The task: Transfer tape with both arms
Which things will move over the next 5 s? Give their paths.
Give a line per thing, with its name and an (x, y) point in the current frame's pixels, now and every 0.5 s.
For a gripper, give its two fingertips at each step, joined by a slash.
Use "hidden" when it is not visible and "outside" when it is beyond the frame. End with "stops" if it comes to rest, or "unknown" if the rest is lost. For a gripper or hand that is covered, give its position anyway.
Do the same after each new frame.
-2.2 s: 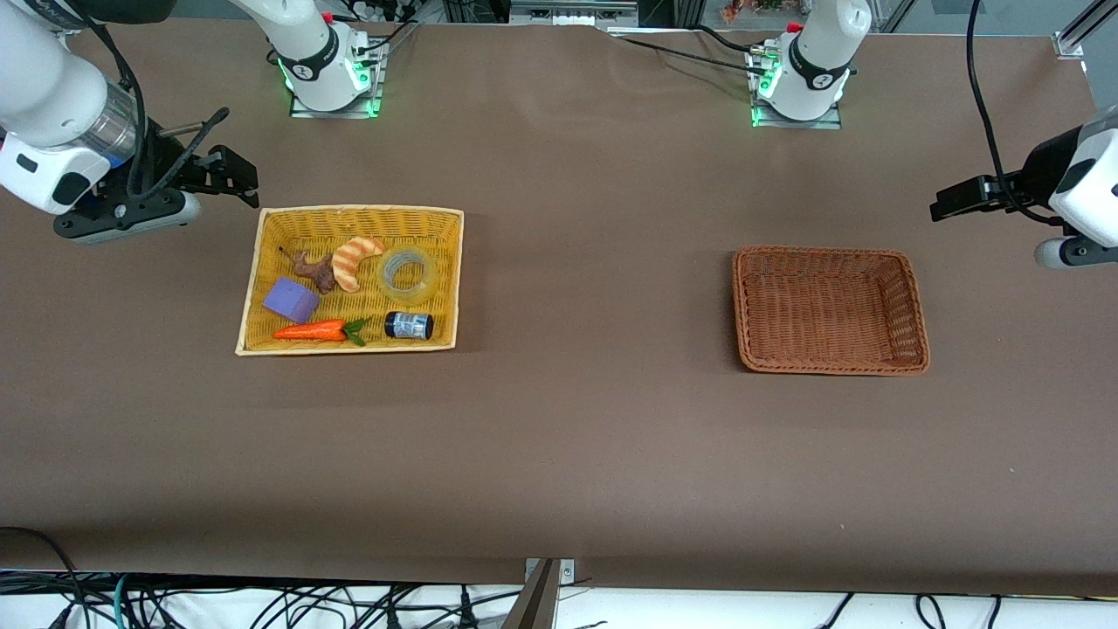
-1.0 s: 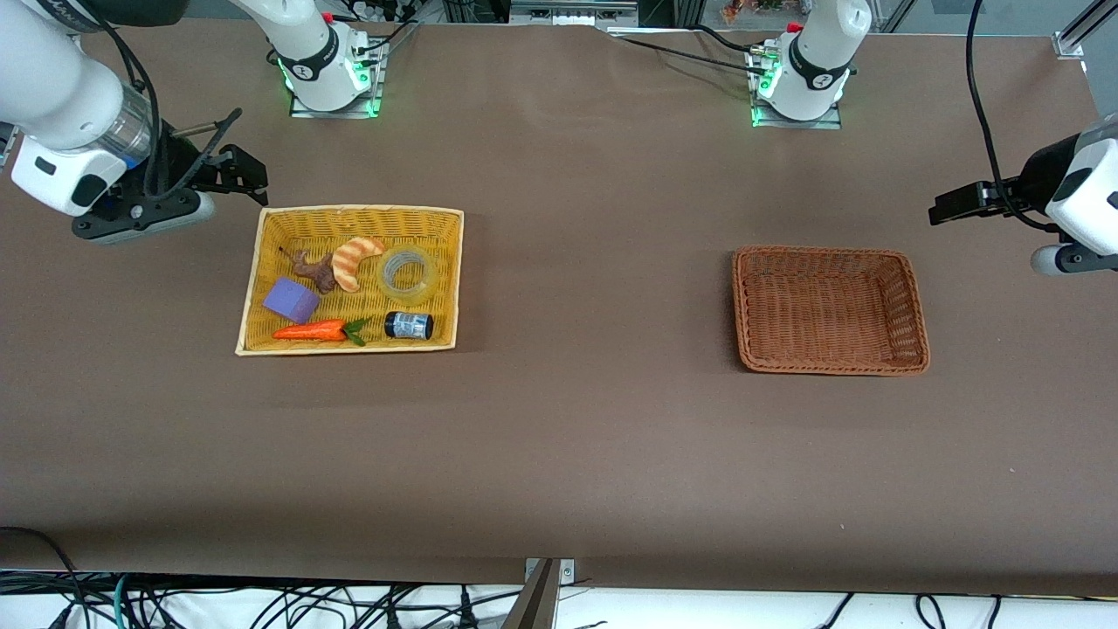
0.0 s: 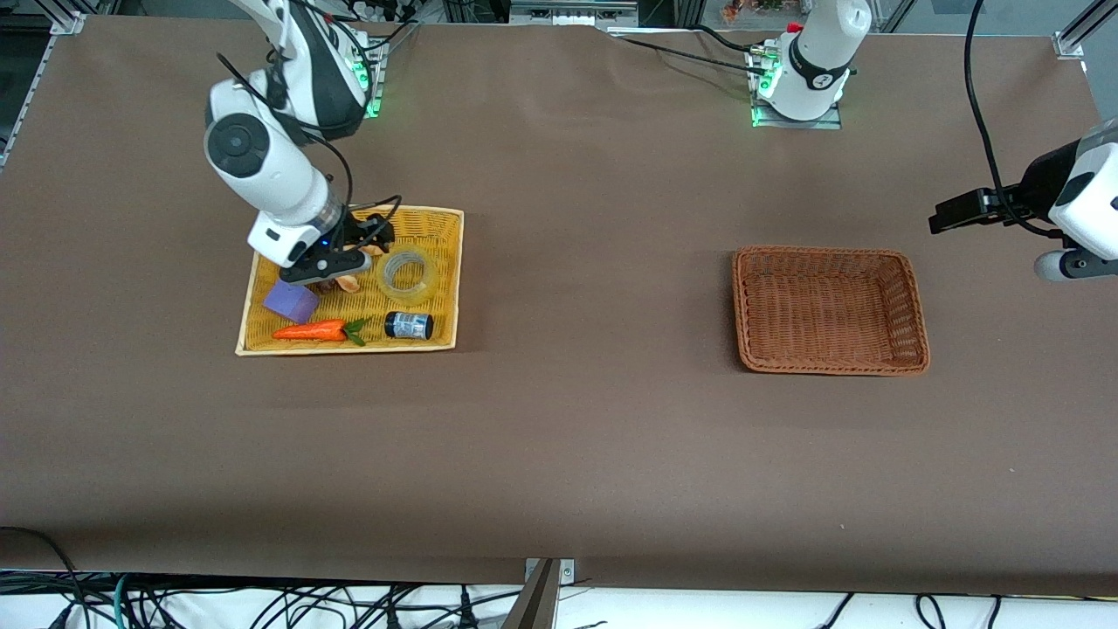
yellowish tape roll: (405, 273) (407, 273) (408, 273) (429, 270) (518, 261) (586, 259) (604, 265) (621, 271) stops
robot's left gripper: (932, 225)/(998, 218) (931, 225)/(998, 219) (928, 225)/(994, 219) (920, 223)/(986, 218) (902, 247)/(966, 241) (849, 317)/(905, 312) (786, 336)/(836, 335) (758, 323)/(806, 323) (685, 302)/(733, 297) (649, 284)/(695, 277) (630, 268)/(674, 259)
robot's right gripper: (335, 258)/(384, 248) (362, 276)/(406, 267) (382, 280)/(400, 276) (382, 278)/(393, 276) (479, 263)/(491, 262) (598, 254)/(608, 255) (598, 269)/(615, 271) (547, 295)/(596, 302) (408, 273)/(464, 270) (254, 229)/(315, 215) (214, 229)/(276, 214)

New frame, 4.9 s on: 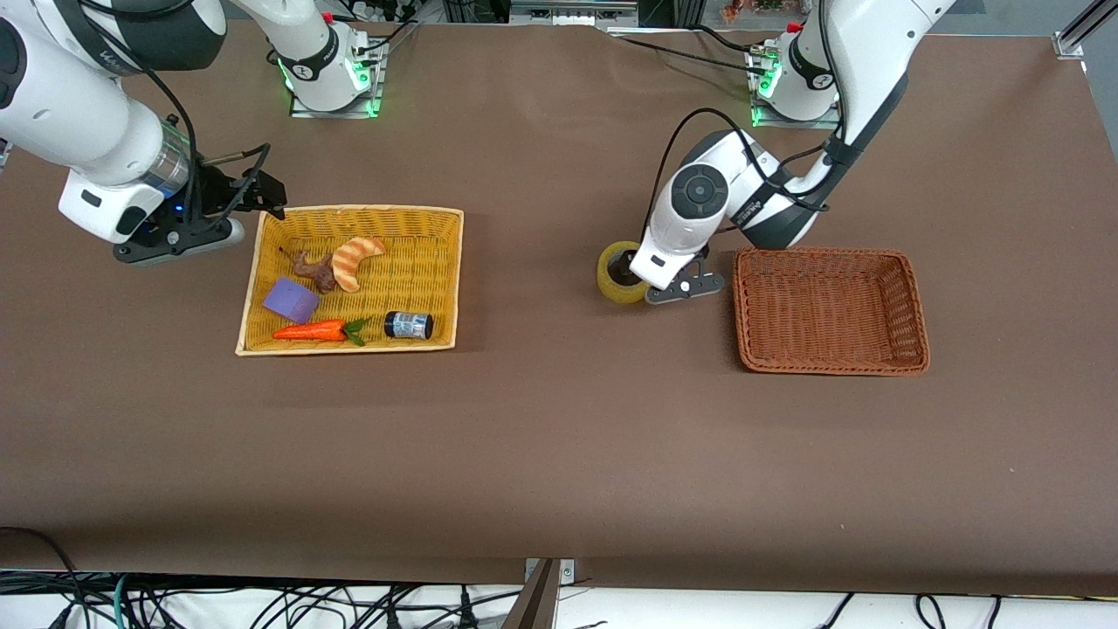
yellowish tape roll: (625, 273) (625, 273) (626, 274) (629, 285) (678, 297) (748, 313) (800, 320) stops
robot's left gripper: (633, 270)/(678, 261) (629, 264)/(672, 256) (631, 268)/(666, 262) (645, 283)/(655, 280) (702, 298)/(714, 297) (790, 321)/(802, 324) (823, 327)/(834, 331) (825, 335)/(835, 339) (809, 329)/(837, 337) (841, 299)/(897, 306) (932, 250)/(1001, 255)

